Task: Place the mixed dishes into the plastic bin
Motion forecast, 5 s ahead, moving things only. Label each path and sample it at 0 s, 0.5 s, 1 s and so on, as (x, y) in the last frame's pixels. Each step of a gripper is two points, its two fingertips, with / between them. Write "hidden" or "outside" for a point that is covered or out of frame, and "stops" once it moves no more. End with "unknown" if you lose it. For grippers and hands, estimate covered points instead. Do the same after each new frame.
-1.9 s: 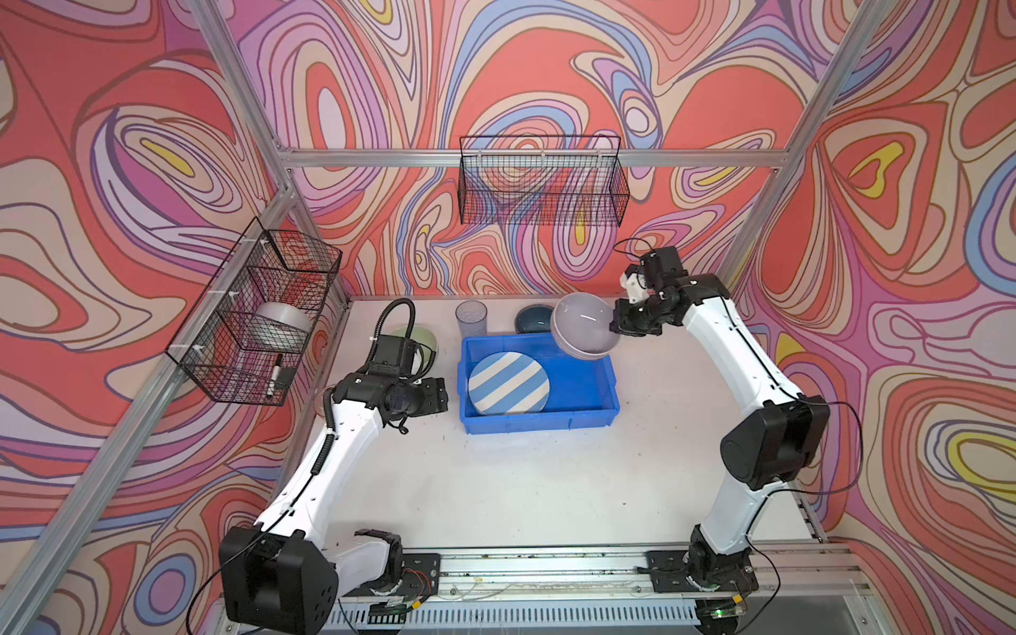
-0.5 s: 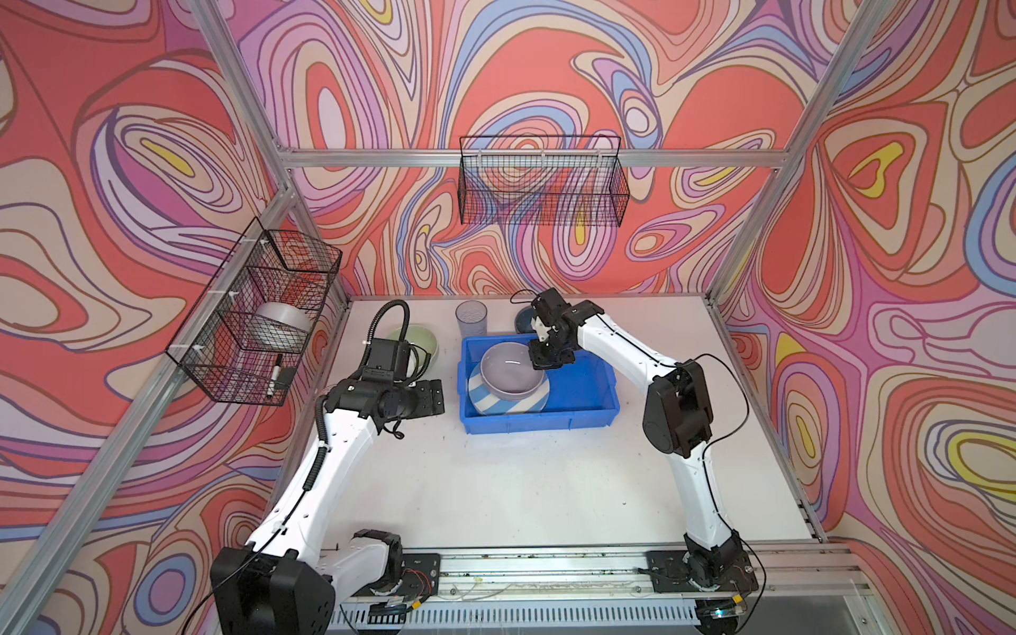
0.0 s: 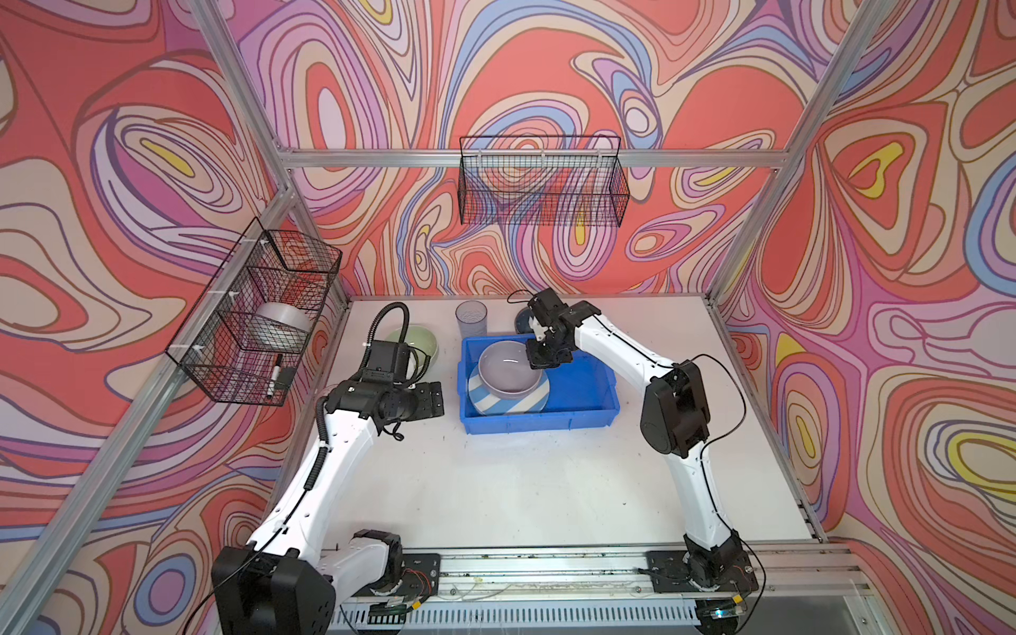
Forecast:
light green bowl: (411, 349) (411, 349) (411, 349) (411, 349) (411, 349) (411, 349) (414, 351) (417, 354) (413, 357) (410, 342) (426, 324)
robot's left gripper: (405, 408)/(441, 401) (403, 409)/(439, 402) (388, 390)/(421, 380) (375, 367)/(403, 357) (376, 370)/(397, 362) (385, 368)/(398, 363) (388, 369)/(393, 367) (391, 366)/(394, 365) (385, 367)/(388, 366) (378, 356)/(381, 355) (391, 330)/(394, 329)
robot's right gripper: (535, 365)/(537, 365) (531, 365)/(536, 364) (529, 357)/(547, 355) (540, 358)/(560, 357) (552, 368)/(573, 367) (553, 371)/(573, 371) (558, 375)/(578, 376) (562, 380)/(582, 380) (564, 383)/(585, 383) stops

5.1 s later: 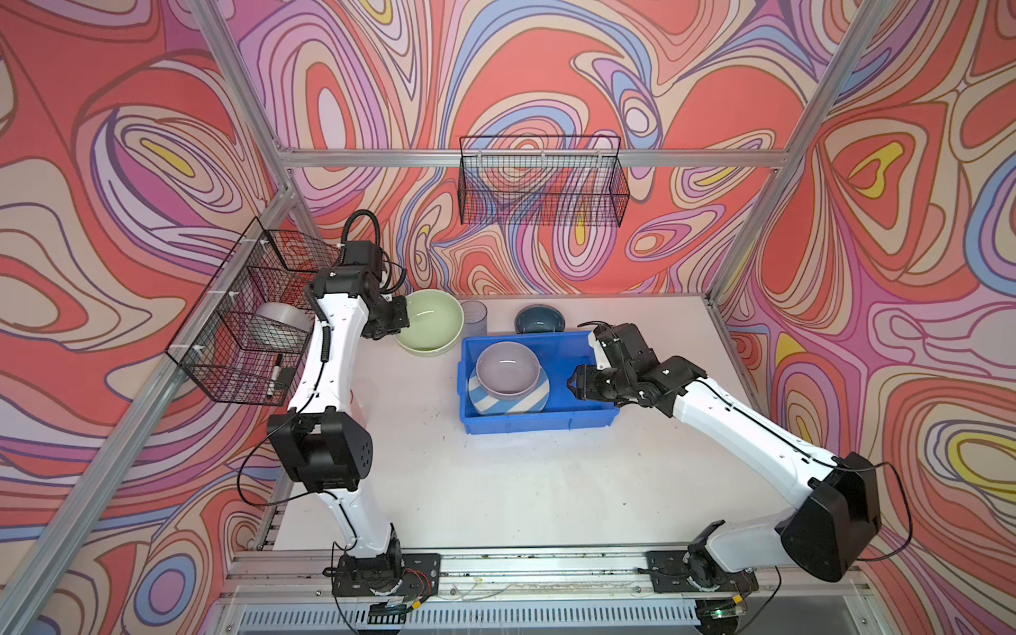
light green bowl: (430, 321) (475, 328) (500, 343) (509, 355) stops
robot's left gripper: (397, 328)/(400, 328) (448, 327)/(451, 327) (475, 343)/(478, 343) (479, 349)/(482, 349) (480, 355)/(482, 355) (480, 358)/(483, 358) (481, 359)/(484, 360) (475, 355)/(489, 357) (451, 366)/(472, 366) (453, 403)/(471, 403) (459, 407)/(467, 407)
robot's right gripper: (568, 384)/(589, 386) (573, 382)/(594, 384) (577, 382)/(598, 384) (578, 382)/(599, 385) (579, 386)/(600, 388) (579, 389)/(599, 392) (579, 390)/(600, 393) (579, 390)/(600, 392) (594, 389)/(618, 393) (605, 390)/(626, 394) (605, 395)/(620, 398)

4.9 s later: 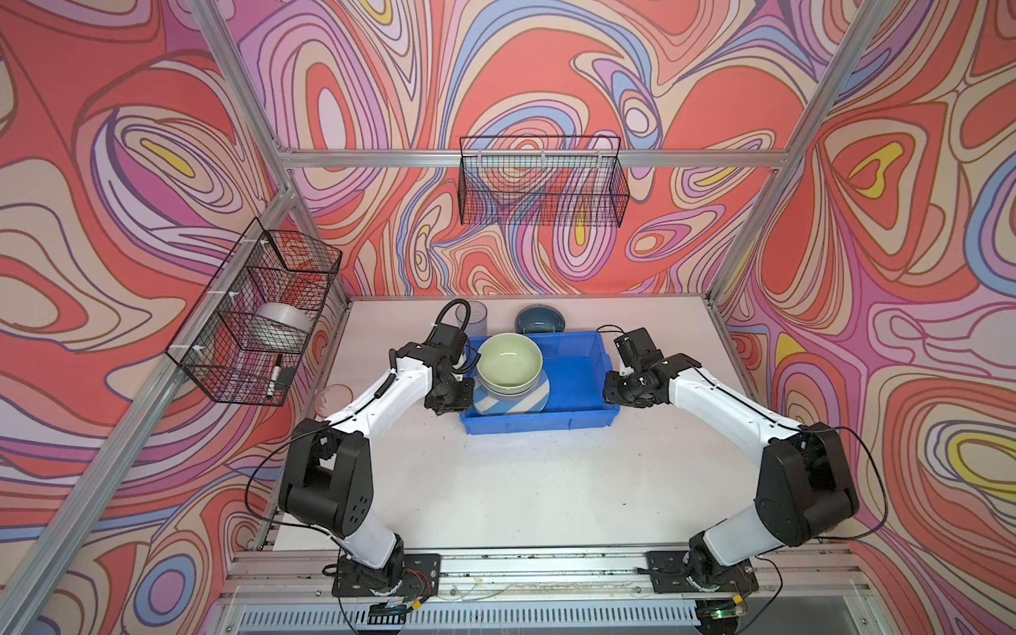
lilac bowl: (508, 370) (508, 370) (511, 376) (511, 399) (512, 412) stops
light green bowl: (508, 362) (508, 362) (511, 367) (511, 389) (512, 402) stops
blue plastic bin: (538, 383) (538, 383) (538, 391) (540, 411) (543, 423) stops
blue and white striped plate: (508, 384) (508, 384) (511, 392) (511, 415) (512, 428) stops
robot's left gripper: (459, 407)/(467, 407) (462, 407)/(466, 407) (461, 411)/(465, 411) (456, 441)/(461, 440) (459, 455)/(463, 454) (453, 464)/(465, 462) (436, 435)/(454, 431) (415, 399)/(443, 393) (408, 392)/(436, 385) stops
robot's right gripper: (604, 394)/(621, 396) (607, 403)/(614, 404) (609, 416)/(613, 417) (613, 440)/(617, 440) (620, 456)/(625, 456) (614, 447)/(632, 448) (601, 392)/(624, 393) (571, 336)/(587, 338) (558, 322)/(570, 324) (559, 326)/(566, 327) (560, 331)/(562, 332)

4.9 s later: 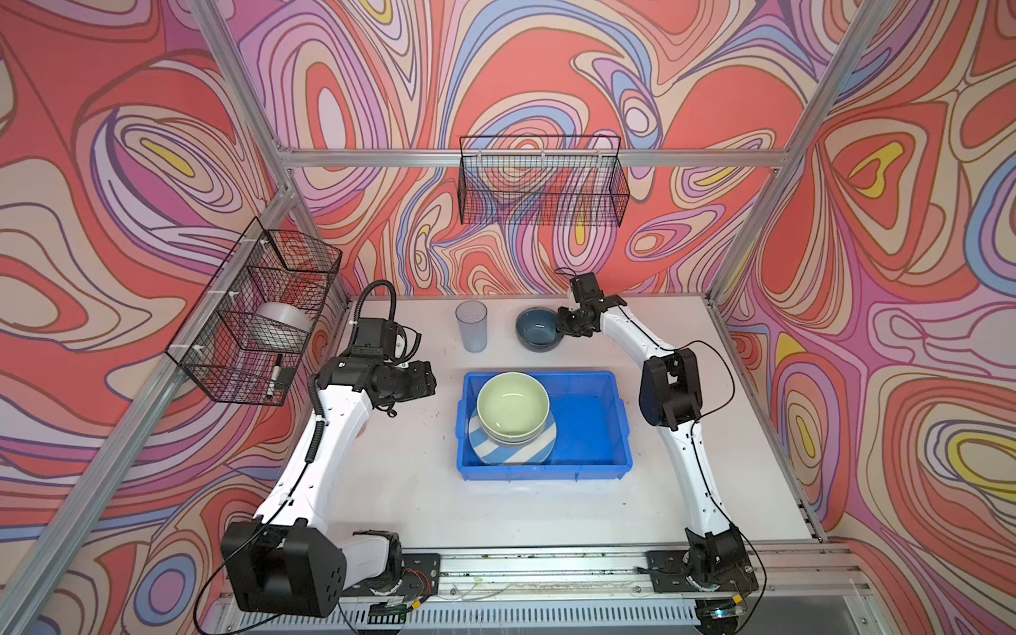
dark blue bowl: (540, 329) (547, 332) (552, 313) (538, 329) (525, 360) (511, 391) (511, 398) stops
robot's right gripper: (559, 328)/(562, 328) (565, 335)/(567, 336) (572, 315)/(574, 316) (559, 325)/(562, 325) (544, 347)/(547, 346) (535, 380)/(538, 379) (534, 389)/(537, 388) stops

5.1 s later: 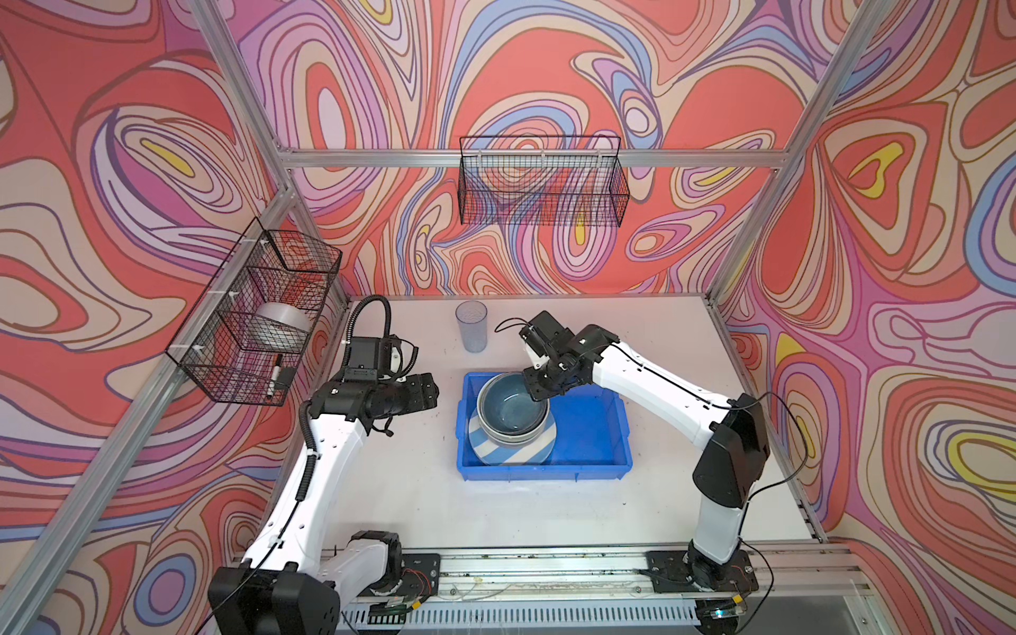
translucent blue-grey cup: (472, 325) (472, 325) (472, 325) (472, 325) (472, 325) (470, 327) (471, 331) (463, 325) (456, 321) (454, 337) (462, 344)
robot's left gripper: (405, 398)/(437, 391) (408, 393)/(439, 386) (415, 377)/(442, 369) (429, 334)/(450, 327) (445, 312)/(461, 307) (451, 324)/(463, 320) (455, 330)/(456, 329) (451, 333)/(452, 333) (432, 322)/(434, 322) (437, 336)/(439, 336) (447, 342)/(449, 342)
robot's right gripper: (530, 391)/(541, 388) (532, 387)/(545, 382) (539, 386)/(563, 379) (558, 395)/(585, 390) (572, 395)/(600, 392) (573, 397)/(600, 393) (572, 397)/(600, 394) (568, 393)/(595, 390) (538, 367)/(561, 364) (497, 351)/(517, 348) (478, 343)/(495, 342)

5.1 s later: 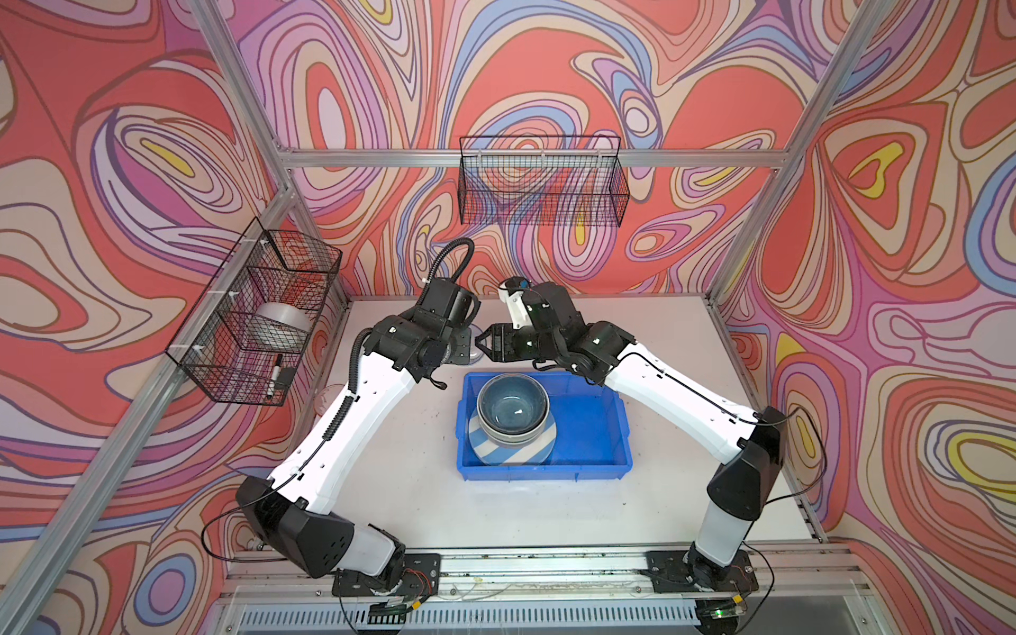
translucent blue-grey cup: (463, 344) (465, 344) (470, 347) (477, 348) (498, 340) (534, 346) (595, 379) (600, 393) stops
robot's left gripper: (447, 342)/(449, 342) (446, 340)/(448, 340) (443, 338)/(450, 338) (449, 342)/(459, 343) (459, 355)/(473, 357) (436, 386)/(451, 387) (418, 396)/(441, 398) (408, 401)/(436, 403) (402, 406)/(431, 408) (400, 409)/(429, 410) (394, 411)/(424, 410)
robot's right gripper: (476, 342)/(494, 341) (473, 340)/(483, 339) (475, 338)/(480, 338) (482, 346)/(483, 345) (497, 337)/(498, 337) (567, 332)/(568, 332) (621, 378)/(622, 378) (616, 393)/(617, 393) (614, 389)/(615, 389) (614, 385)/(616, 385) (609, 378)/(619, 377)

